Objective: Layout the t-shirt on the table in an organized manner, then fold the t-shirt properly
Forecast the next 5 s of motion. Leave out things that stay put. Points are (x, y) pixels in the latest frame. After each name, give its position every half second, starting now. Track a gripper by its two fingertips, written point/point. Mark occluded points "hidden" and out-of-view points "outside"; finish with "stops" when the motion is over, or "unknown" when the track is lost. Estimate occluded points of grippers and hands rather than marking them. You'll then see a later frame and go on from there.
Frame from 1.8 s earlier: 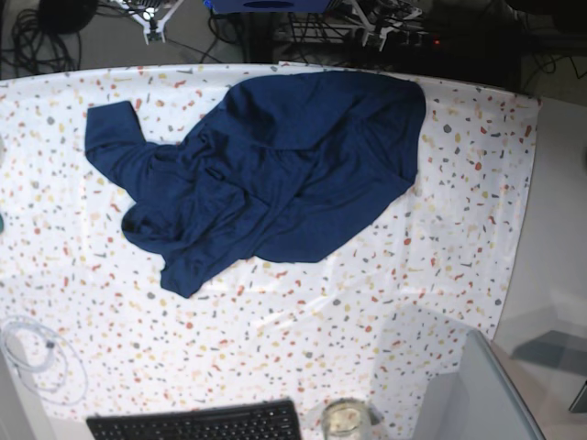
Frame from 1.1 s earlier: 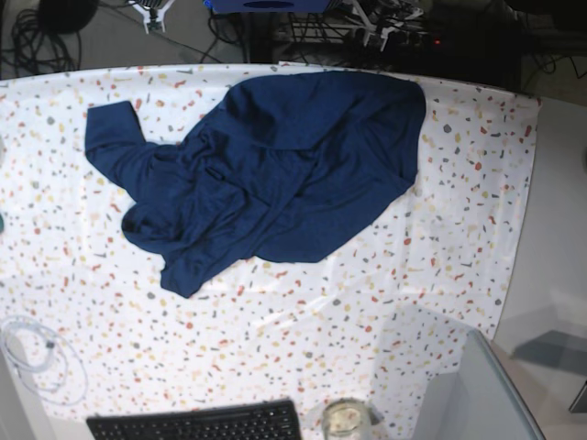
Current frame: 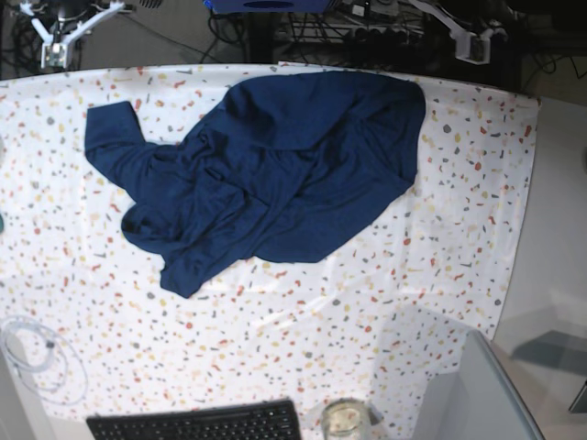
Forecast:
navy blue t-shirt: (265, 174) (265, 174) (265, 174) (265, 174) (265, 174) (257, 177) (204, 195) (99, 227) (85, 225) stops
robot's left gripper: (422, 64)/(422, 64) (449, 144)/(449, 144) outside/(573, 113) outside/(579, 104) outside/(580, 106) outside/(580, 109) (550, 109)/(550, 109) (551, 117)/(551, 117) (547, 113)/(547, 113) (529, 113)/(512, 118) (508, 128)/(486, 131)
robot's right gripper: (73, 54)/(73, 54) (159, 147)/(151, 147) (380, 102)/(335, 145) (382, 92)/(345, 136) (373, 89)/(336, 132) (359, 115)/(358, 116) (200, 232)/(198, 233) outside outside (123, 250)/(69, 252) (81, 225)/(79, 225)

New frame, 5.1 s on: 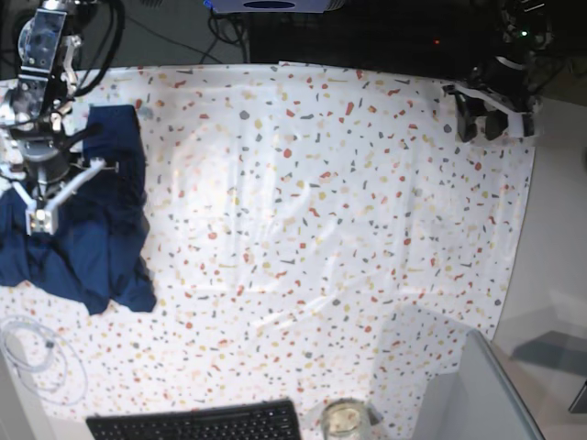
navy blue t-shirt: (83, 225) (69, 218) (61, 212) (86, 205) (148, 195) (219, 187) (248, 184) (249, 186) (247, 188) (247, 188) (242, 191)
robot's left gripper: (483, 137)/(461, 138) (331, 187)/(306, 174) (431, 158)/(406, 152) (467, 142)/(443, 140) (467, 147)/(444, 147) (469, 157)/(445, 157) (403, 142)/(403, 142) (448, 132)/(448, 132) (450, 145)/(450, 145) (448, 143)/(447, 143) (475, 123)/(475, 123)
robot's right gripper: (62, 210)/(60, 210) outside (43, 211)/outside (139, 240)/(101, 248) (287, 232)/(284, 234) (284, 243)/(235, 277) (220, 199)/(180, 224) (145, 245)/(143, 246) (146, 231)/(108, 243) (197, 256)/(161, 272) (105, 274)/(103, 275)

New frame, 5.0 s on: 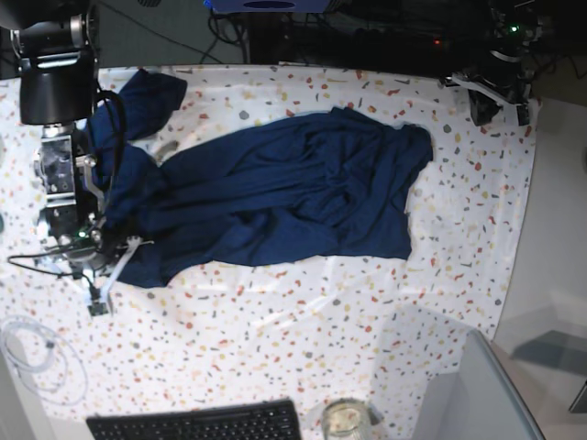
navy blue t-shirt: (242, 191) (224, 191) (224, 191) (224, 191) (223, 191) (223, 192) (222, 199) (220, 201) stops
robot's left gripper: (475, 123)/(475, 123) (476, 137)/(476, 137) (466, 146)/(466, 146) (479, 131)/(479, 131) (488, 123)/(488, 123) (486, 129)/(486, 129) (486, 129)/(486, 129) (488, 159)/(453, 160) (427, 190)/(383, 187) (402, 184)/(401, 184) (433, 181)/(390, 175)
robot's right gripper: (105, 274)/(103, 275) (72, 238)/(51, 238) (113, 284)/(80, 291) (184, 284)/(154, 294) (201, 275)/(169, 286) (182, 267)/(181, 268) (181, 332)/(179, 332) (181, 326)/(180, 327) (180, 330)/(179, 330) (172, 325)/(171, 325) (175, 328)/(174, 328)

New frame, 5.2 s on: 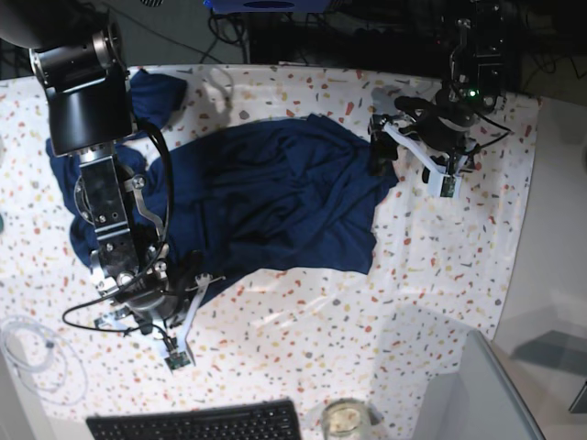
navy blue t-shirt: (217, 200) (220, 197) (222, 195) (223, 191) (223, 190) (233, 196) (236, 241) (219, 333) (238, 256) (248, 208) (247, 208)
robot's left gripper: (418, 179)/(372, 172) (403, 170)/(402, 170) (377, 101)/(376, 101) (383, 125)/(383, 125) (391, 179)/(338, 157) (357, 180)/(355, 180) (403, 310)/(400, 309) outside (382, 301)/(380, 300) (378, 147)/(376, 146) (378, 147)/(376, 146)
robot's right gripper: (175, 326)/(174, 326) (166, 308)/(164, 309) (109, 288)/(108, 288) (90, 243)/(88, 244) (90, 244)/(89, 244) (89, 240)/(88, 240) (100, 308)/(98, 308) outside (55, 278)/(53, 278) (103, 142)/(102, 142) (84, 133)/(63, 130)

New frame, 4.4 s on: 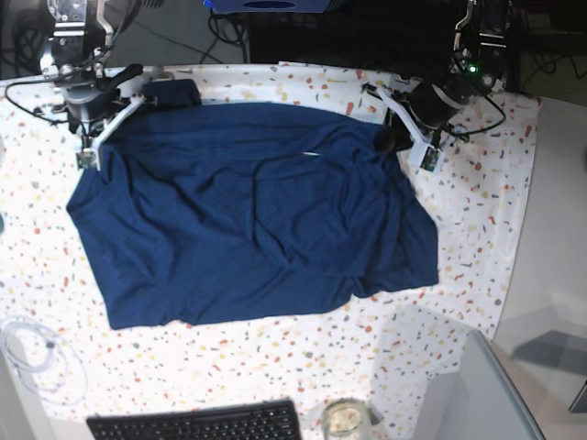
robot's left gripper: (379, 151)/(376, 150) (378, 147)/(376, 146) (435, 158)/(402, 147) (508, 127)/(508, 127) (504, 128)/(504, 128) (444, 153)/(444, 153) (444, 169)/(444, 169) (431, 188)/(431, 188) (406, 209)/(406, 209) (371, 217)/(371, 217) (396, 181)/(396, 181)
robot's right gripper: (103, 143)/(102, 143) (81, 131)/(69, 130) (81, 194)/(41, 190) (227, 182)/(191, 204) (238, 184)/(209, 201) (198, 181)/(197, 182) (214, 191)/(185, 205) (200, 175)/(198, 176) (145, 158)/(144, 159) (94, 198)/(63, 200) (82, 232)/(55, 230)

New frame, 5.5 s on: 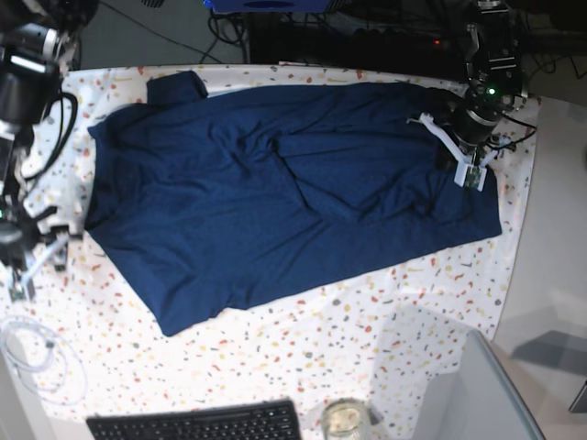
navy blue t-shirt: (273, 191) (273, 191) (273, 191) (273, 191) (273, 191) (273, 190) (273, 190) (273, 208) (271, 255) (271, 291) (271, 298)
robot's left gripper: (438, 167)/(438, 167) (452, 143)/(452, 143) (482, 110)/(473, 111) (476, 96)/(447, 102) (461, 126)/(435, 136) (424, 138)/(412, 142) (426, 135)/(414, 138) (437, 124)/(434, 123) (460, 267)/(457, 267) (444, 354)/(410, 375) (461, 201)/(418, 220)
robot's right gripper: (62, 273)/(33, 273) (90, 167)/(56, 173) (122, 160)/(77, 165) (125, 160)/(85, 154) (143, 152)/(108, 141) (107, 155)/(72, 143) (132, 146)/(99, 135) (100, 142)/(97, 142) (59, 299)/(57, 299) (107, 373)/(60, 371) (154, 232)/(109, 243)

